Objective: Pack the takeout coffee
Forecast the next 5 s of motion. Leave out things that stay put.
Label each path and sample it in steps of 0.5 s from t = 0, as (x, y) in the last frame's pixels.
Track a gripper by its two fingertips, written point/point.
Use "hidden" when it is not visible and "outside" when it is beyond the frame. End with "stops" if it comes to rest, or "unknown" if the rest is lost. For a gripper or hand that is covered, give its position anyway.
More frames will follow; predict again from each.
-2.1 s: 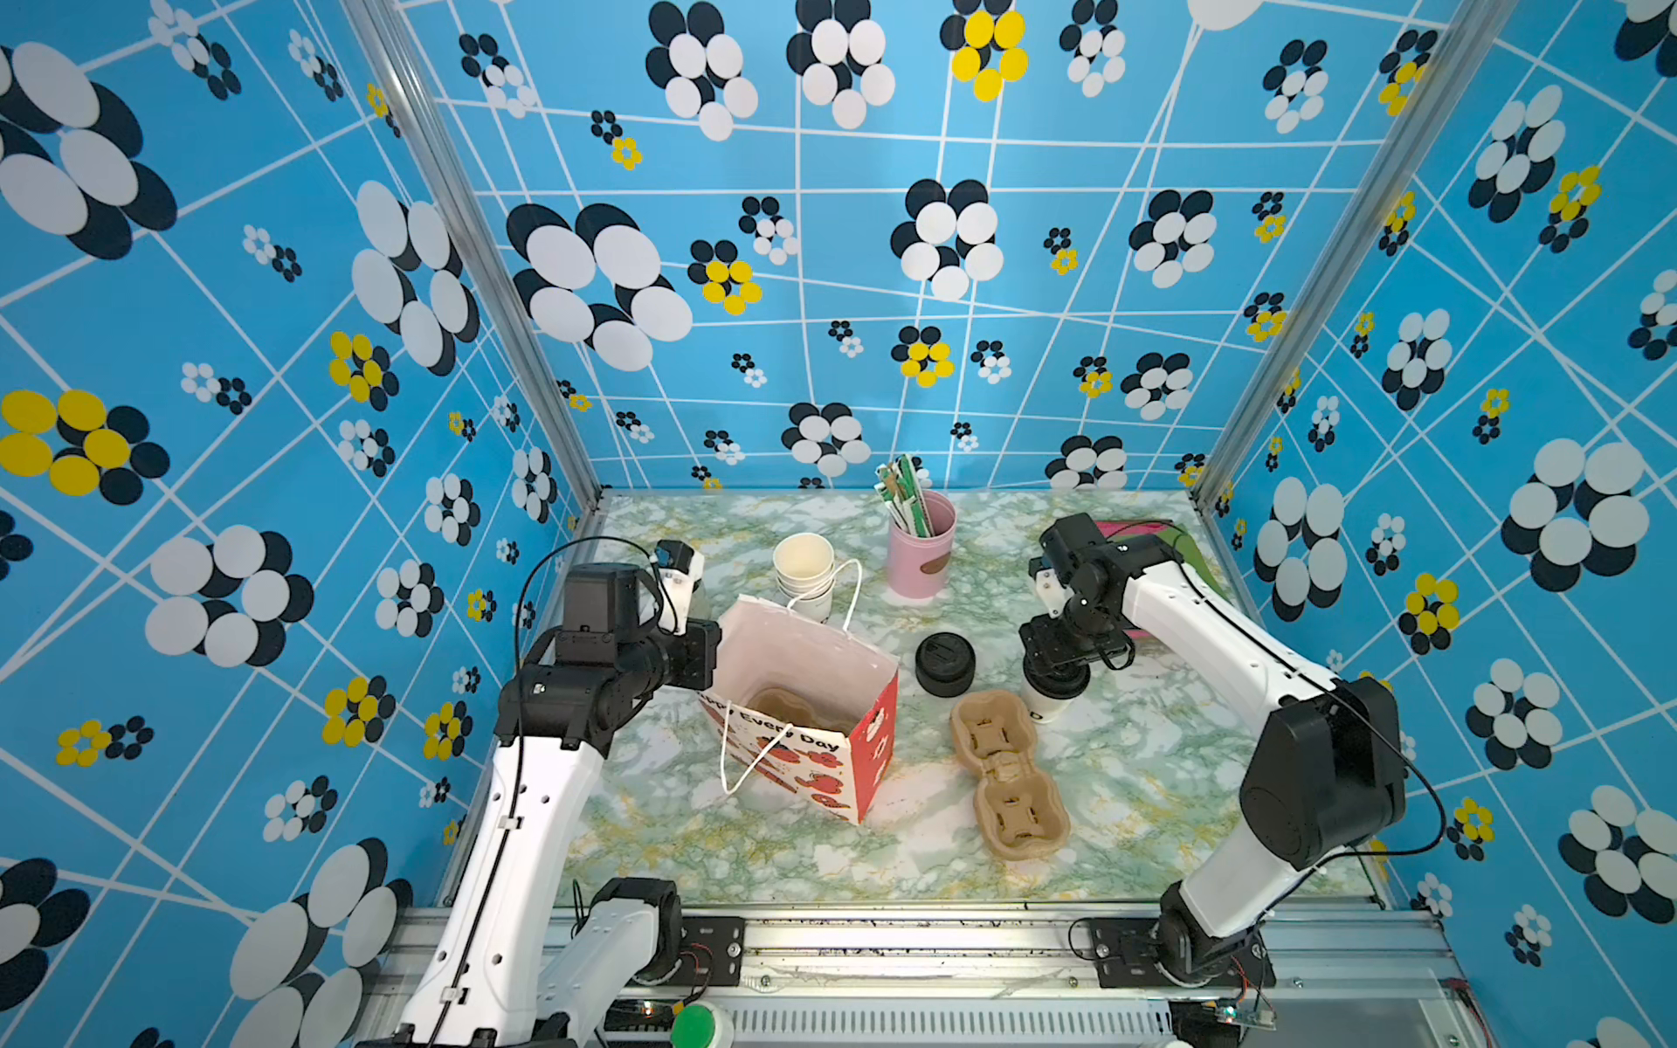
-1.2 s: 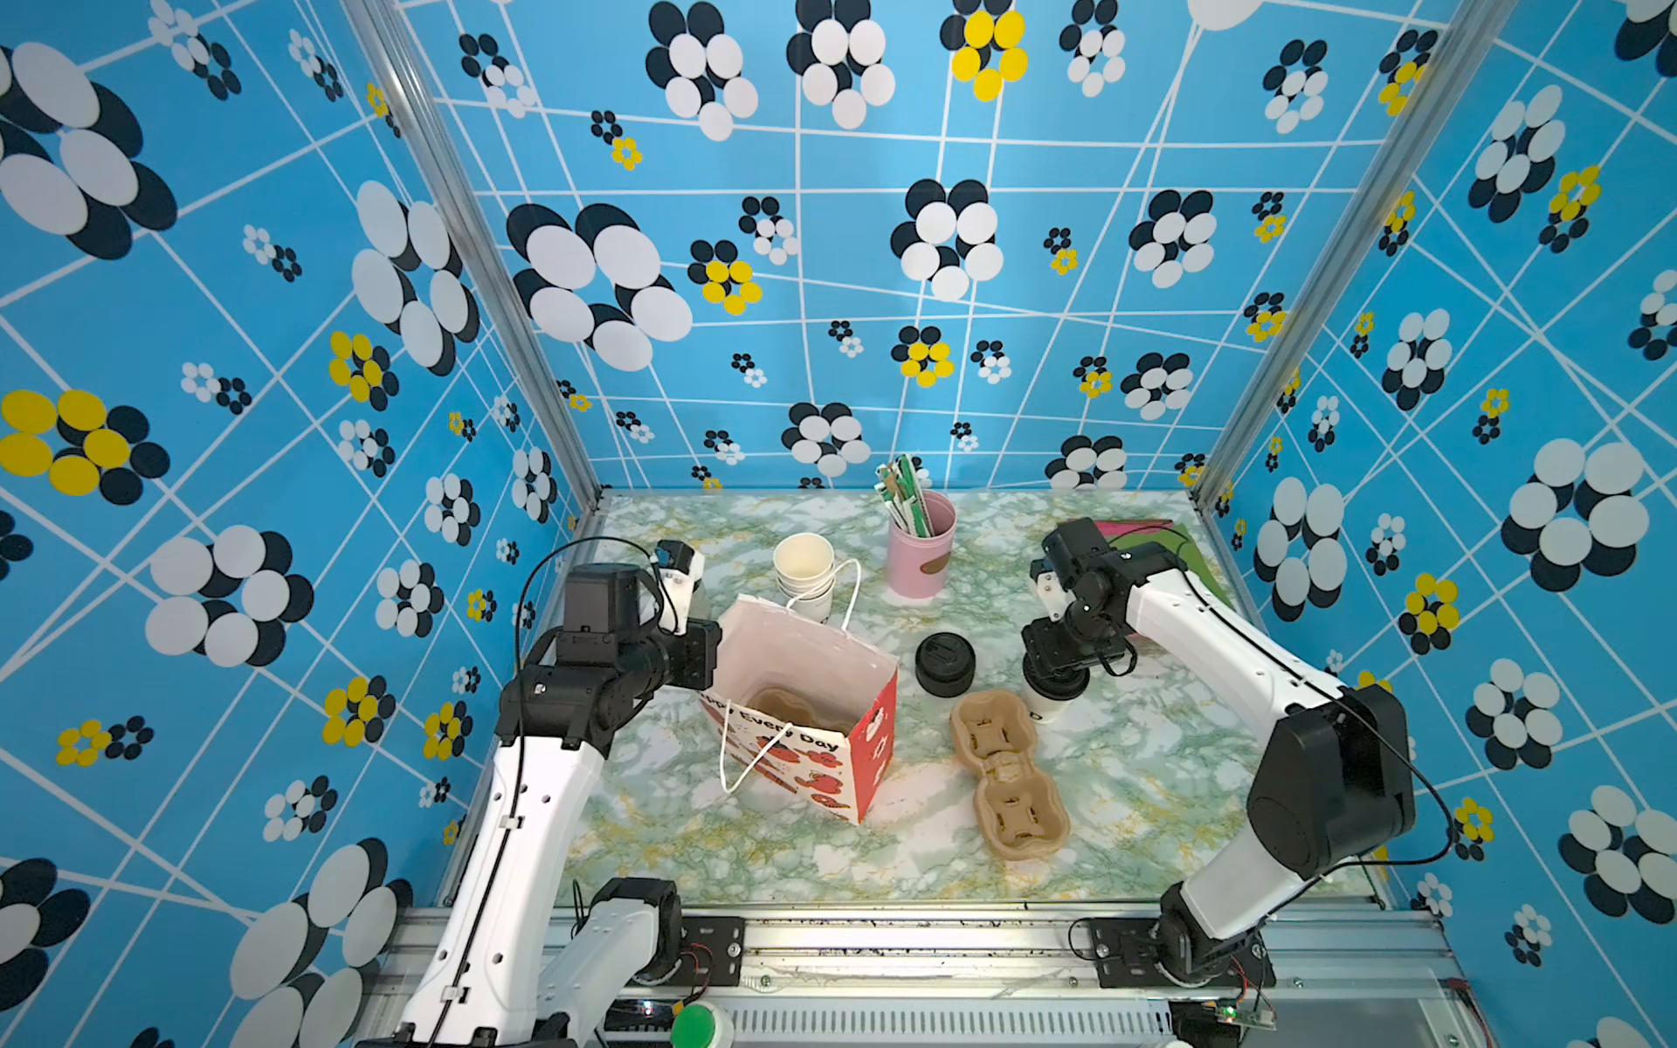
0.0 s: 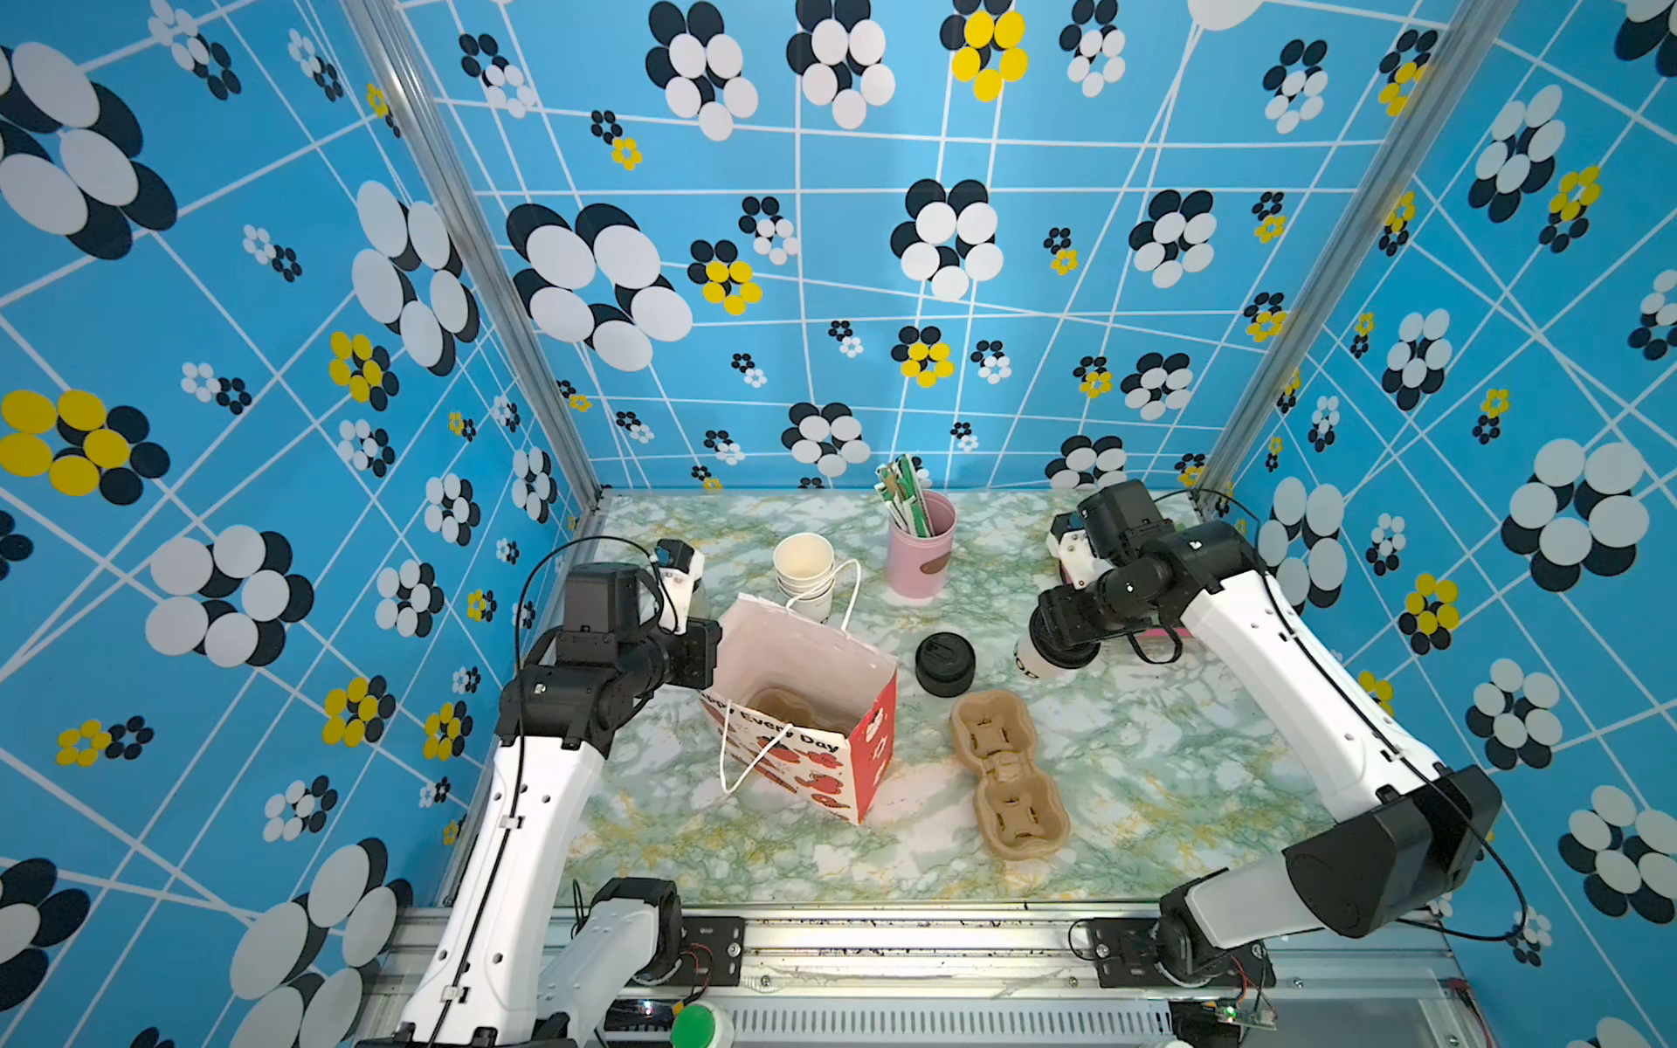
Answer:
white coffee cup with black lid: (1053, 637) (988, 604) (909, 597) (850, 634) (827, 668) (825, 687) (823, 697) (823, 708) stops
robot's right gripper: (1040, 632)/(1085, 623) (992, 584)/(1036, 567) (915, 601)/(955, 571) (844, 639)/(881, 601) (815, 676)/(850, 638) (808, 699)/(842, 660) (807, 711)/(838, 672) (809, 728)/(838, 689) (813, 739)/(841, 699) stops

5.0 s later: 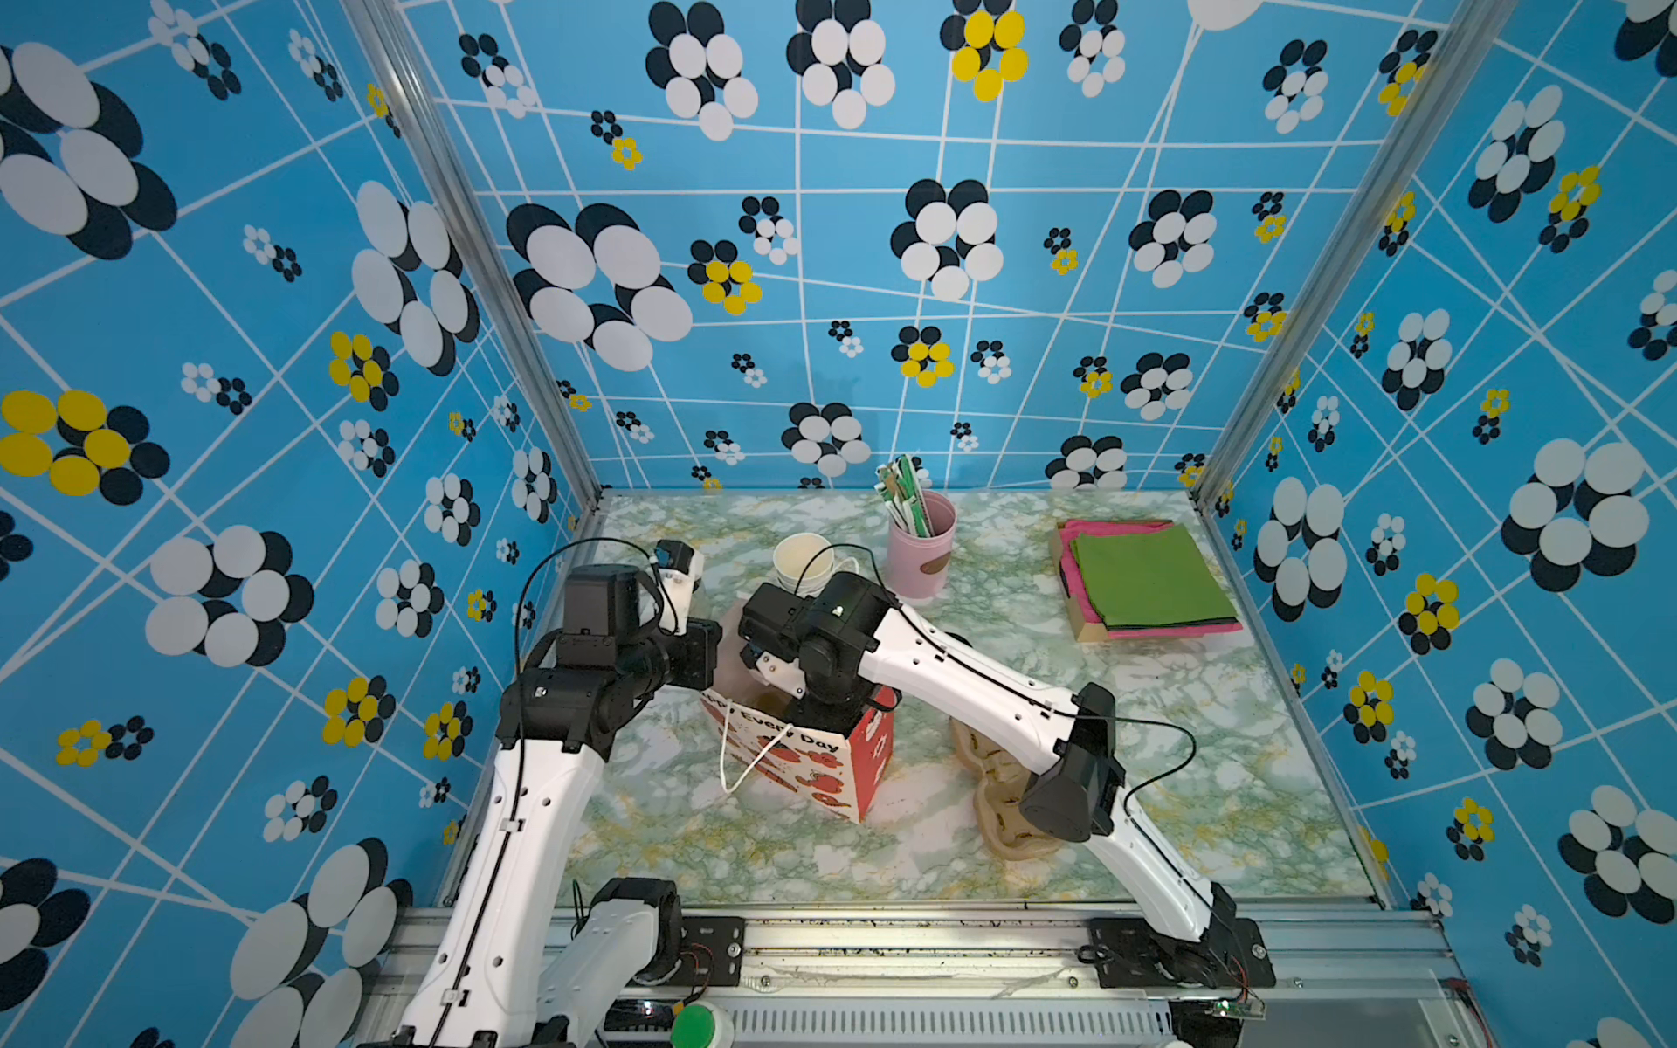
white coffee cup with black lid: (825, 718) (828, 723) (821, 720) (810, 713) (801, 701) (802, 684) (807, 668) (808, 664) stops
robot's left gripper: (719, 632)/(720, 632) (719, 630)/(720, 630) (719, 628)/(720, 628) (719, 629)/(720, 629) (718, 631)/(720, 631) (718, 631)/(719, 631) (718, 631)/(720, 632) (706, 601)/(735, 606) (730, 608)/(742, 610) (759, 626)/(770, 629) (764, 632)/(775, 635)
robot's right gripper: (815, 751)/(842, 710) (835, 767)/(860, 727) (833, 765)/(859, 725) (804, 741)/(832, 703) (795, 717)/(825, 678) (804, 693)/(835, 653) (807, 683)/(840, 642) stops

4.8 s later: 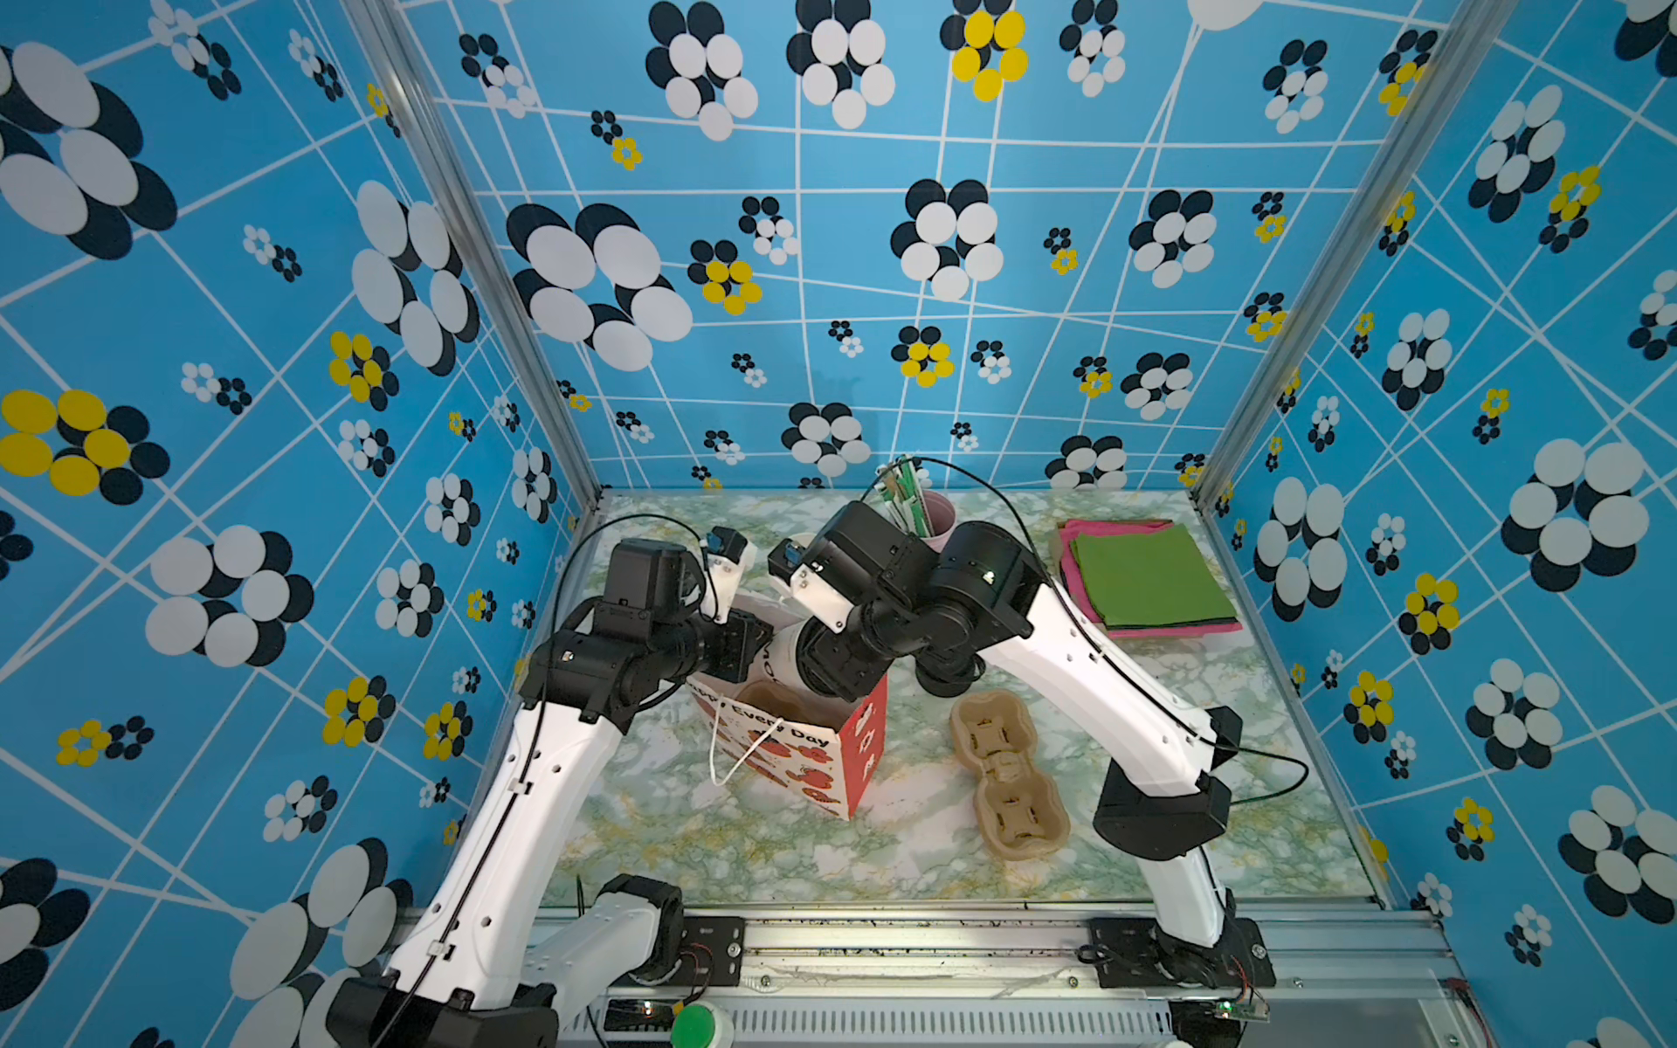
white coffee cup with black lid: (815, 655) (815, 655) (816, 654) (830, 647) (876, 621) (978, 599) (1049, 616) (1053, 643) (1045, 665) stops
robot's left gripper: (762, 630)/(773, 633) (763, 631)/(775, 635) (746, 621)/(771, 630) (731, 611)/(763, 621) stops
robot's right gripper: (813, 673)/(847, 631) (814, 673)/(847, 631) (813, 672)/(847, 630) (823, 663)/(857, 620) (869, 643)/(907, 599) (985, 630)/(1031, 591) (1047, 616)/(1095, 603) (1031, 644)/(1072, 634) (1029, 659)/(1069, 649) (1015, 648)/(1067, 634) (1011, 636)/(1071, 621)

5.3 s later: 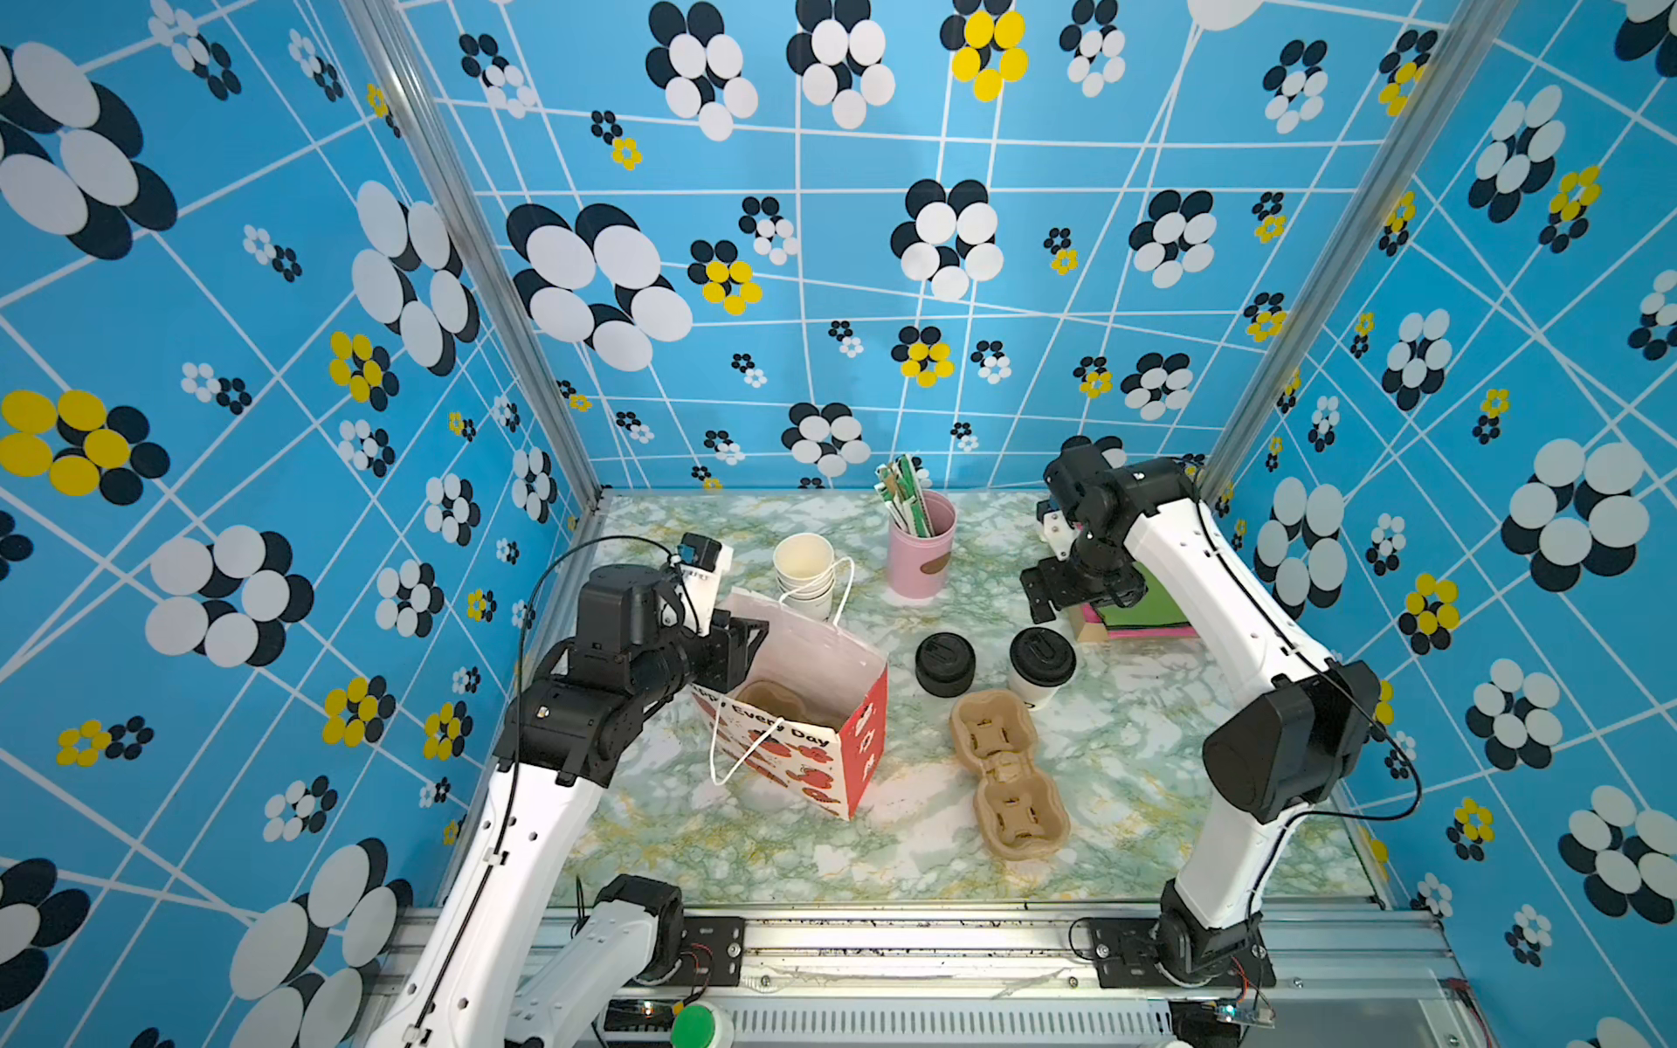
robot's right gripper: (1036, 619)/(1100, 603) (1042, 634)/(1074, 628) (1032, 648)/(1057, 644) (1029, 654)/(1054, 649) (1027, 657)/(1055, 651) (1026, 653)/(1055, 647) (1024, 646)/(1060, 639) (1023, 648)/(1081, 627) (1029, 668)/(1079, 634) (1027, 672)/(1069, 639) (1027, 669)/(1066, 639)

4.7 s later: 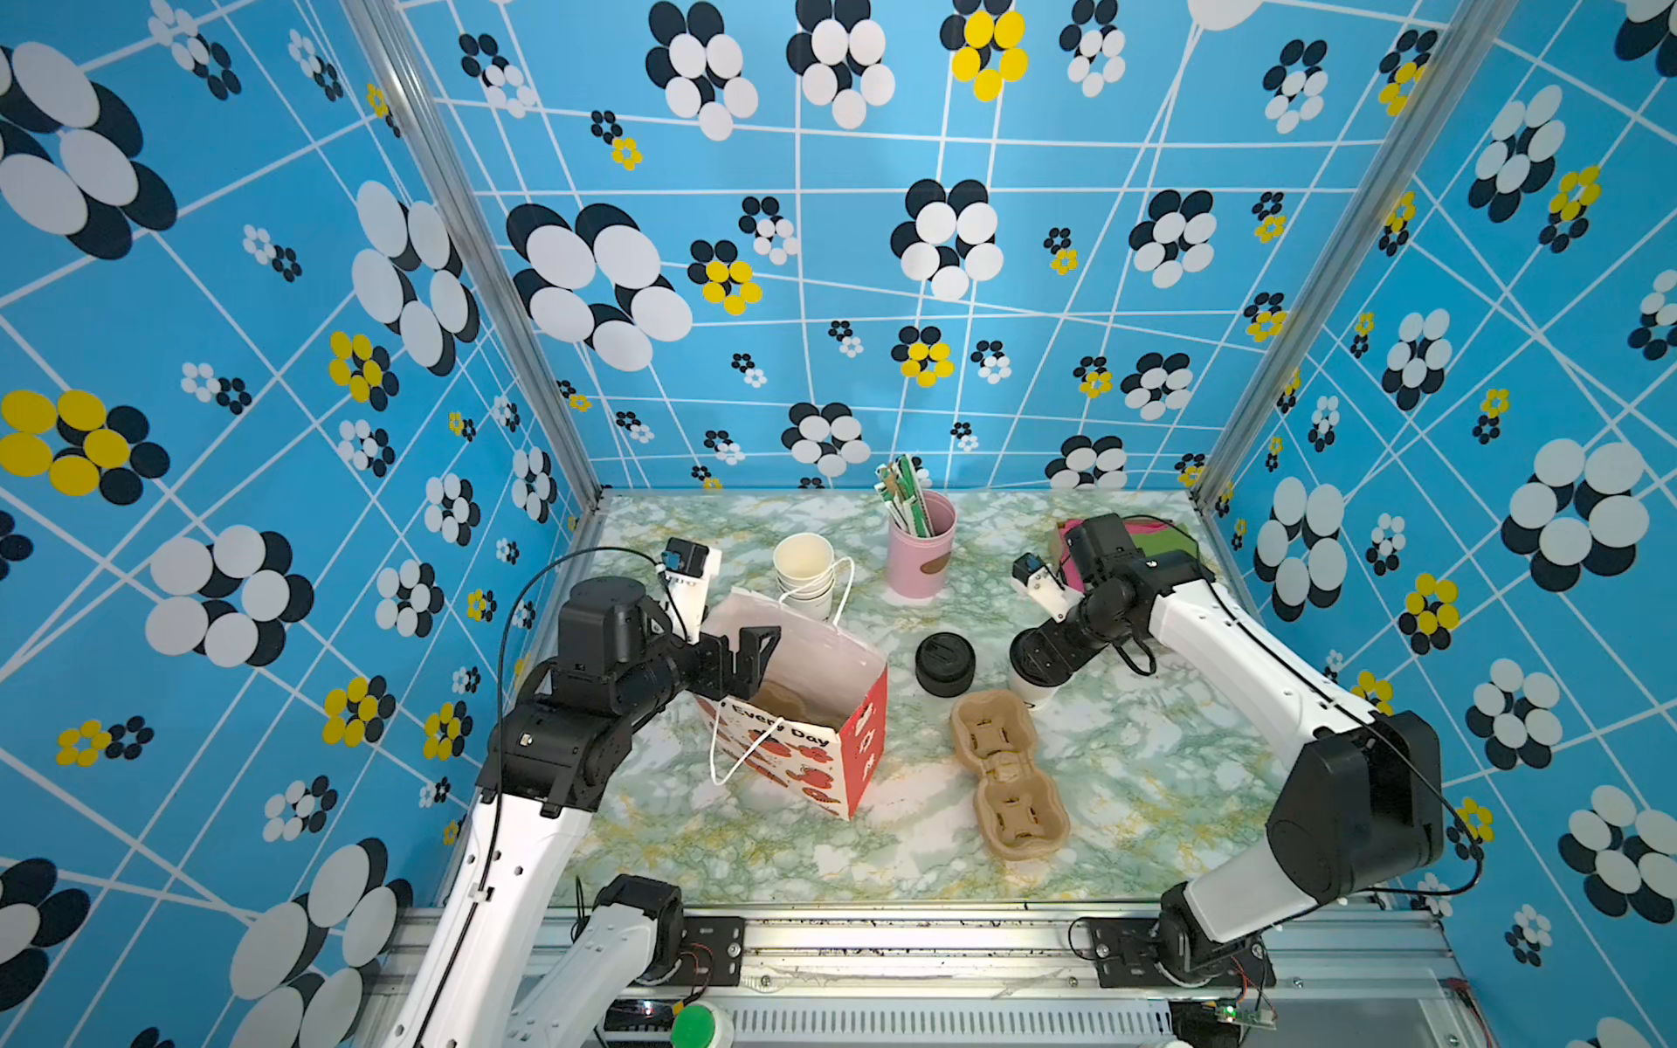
white coffee cup with black lid: (1038, 665) (1038, 665) (1038, 665) (1038, 665) (1038, 665) (1026, 636) (991, 595) (945, 581) (870, 628) (829, 659) (816, 678)
robot's left gripper: (709, 611)/(778, 632) (709, 611)/(778, 632) (709, 611)/(778, 632) (709, 612)/(778, 632) (709, 612)/(778, 633) (703, 611)/(773, 631) (673, 609)/(748, 623) stops
robot's right gripper: (1027, 667)/(1068, 635) (1027, 667)/(1063, 639) (1029, 666)/(1061, 641) (1027, 667)/(1060, 640) (1027, 665)/(1059, 641) (1032, 629)/(1067, 604) (1003, 596)/(1035, 563) (966, 592)/(992, 548) (872, 634)/(893, 584) (826, 667)/(849, 622) (807, 685)/(832, 643)

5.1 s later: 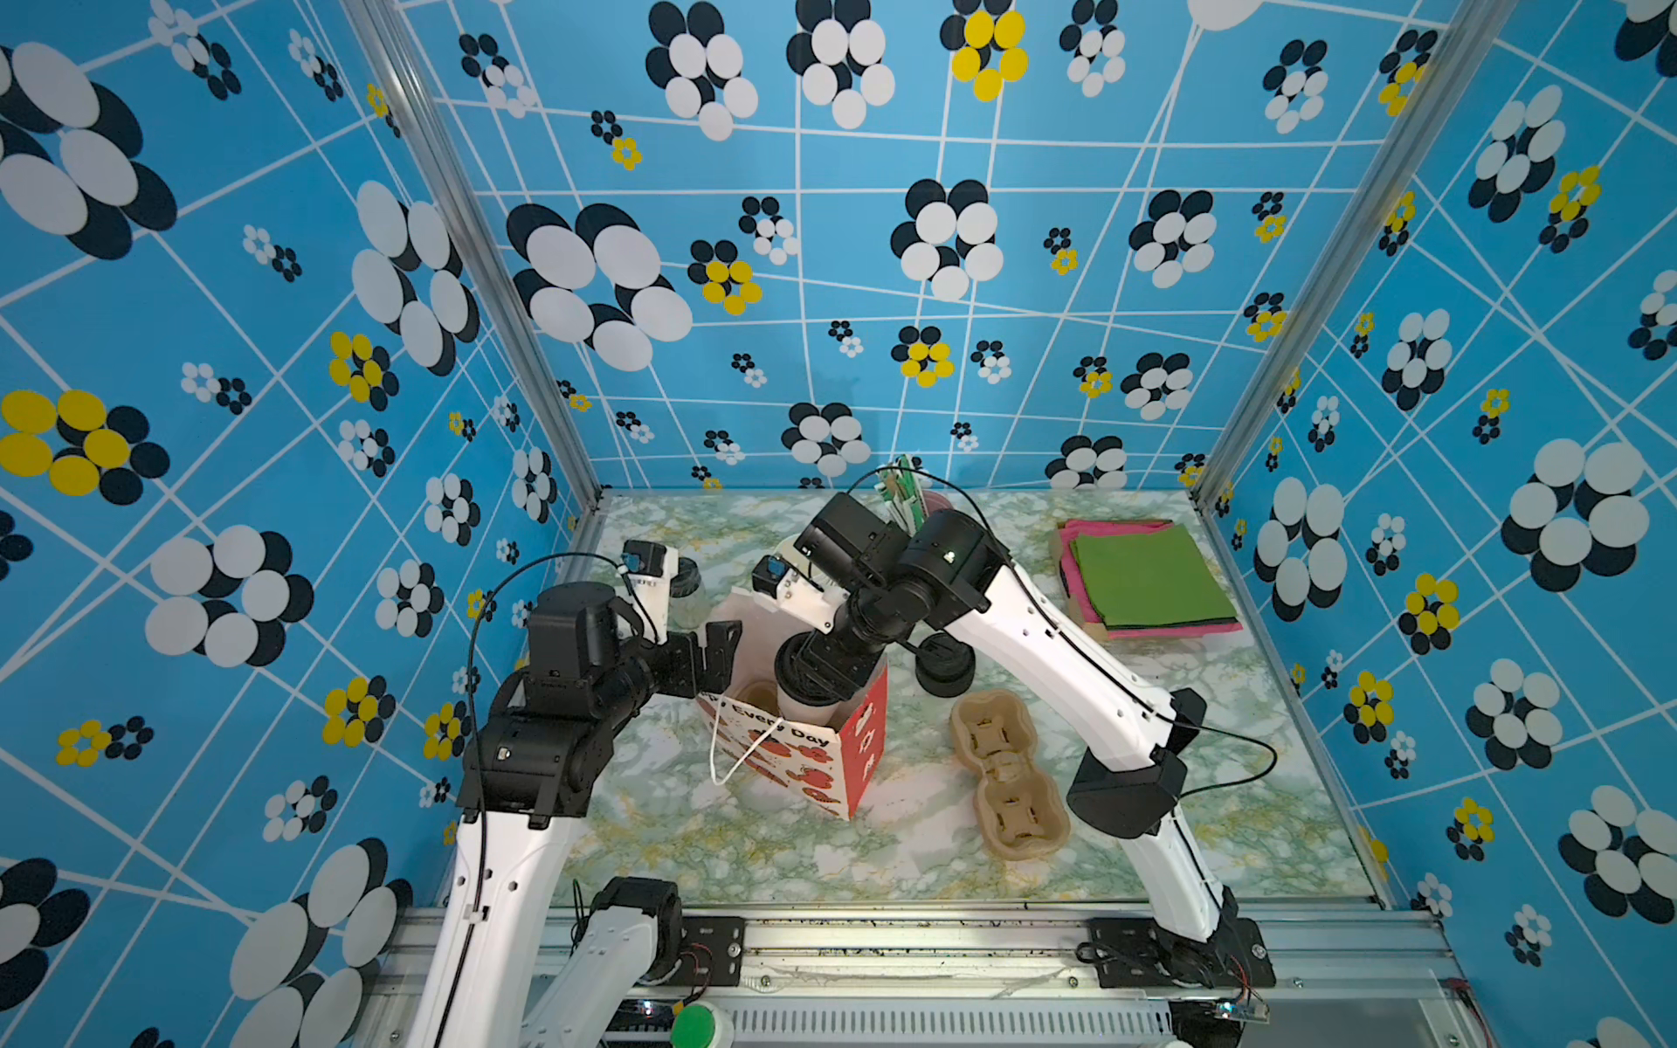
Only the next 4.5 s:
white coffee cup with black lid: (815, 681) (815, 694) (816, 701) (817, 707) (817, 713) (815, 715) (817, 713) (819, 710) (820, 706) (823, 683)
robot's right gripper: (805, 687)/(831, 645) (805, 705)/(830, 665) (812, 723)/(837, 683) (815, 742)/(838, 703) (810, 747)/(834, 709) (808, 751)/(832, 714) (809, 749)/(834, 709) (813, 745)/(837, 706) (810, 729)/(833, 688) (815, 692)/(839, 647)

